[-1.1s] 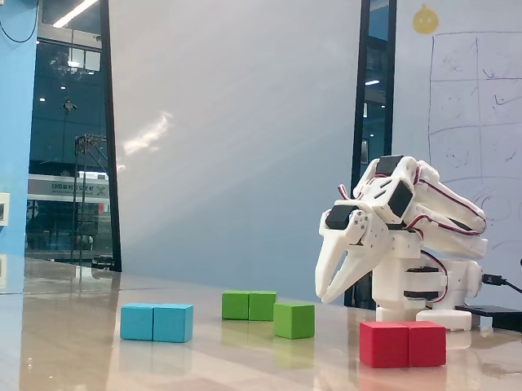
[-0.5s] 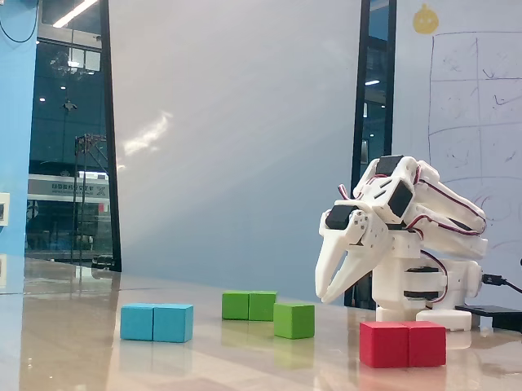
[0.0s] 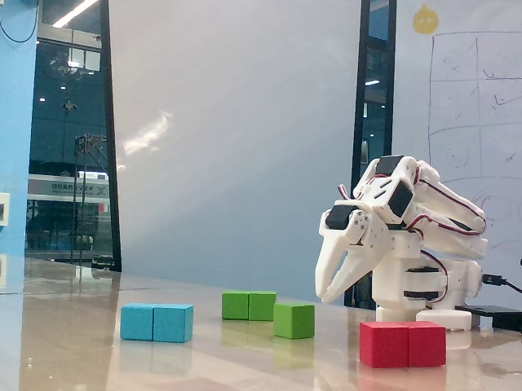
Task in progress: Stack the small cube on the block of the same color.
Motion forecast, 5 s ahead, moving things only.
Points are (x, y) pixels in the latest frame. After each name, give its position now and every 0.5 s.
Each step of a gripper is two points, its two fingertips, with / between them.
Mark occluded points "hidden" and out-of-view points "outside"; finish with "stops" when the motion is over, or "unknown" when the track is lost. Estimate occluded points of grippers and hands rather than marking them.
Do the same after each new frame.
gripper: (325, 300)/(325, 300) (325, 300)/(325, 300) (326, 301)/(326, 301) (313, 257)/(313, 257) (316, 286)/(316, 286) (318, 292)/(287, 286) (315, 303)/(273, 301) (322, 314)/(280, 317) (309, 321)/(266, 320) (310, 327)/(285, 327) (307, 325)/(285, 325)

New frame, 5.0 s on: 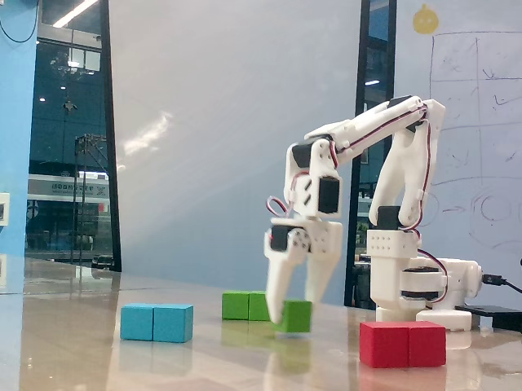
green cube: (291, 315) (242, 271) (232, 257) (238, 272) (243, 279) (248, 279) stops
gripper: (304, 323)/(281, 323) (243, 266)/(220, 258) (240, 264)/(218, 259) (250, 281)/(228, 278) (251, 284)/(229, 283) (266, 285)/(219, 288) (265, 289)/(216, 295) (279, 285)/(240, 273) (302, 299)/(286, 288) (323, 302)/(323, 301) (321, 296)/(321, 296)

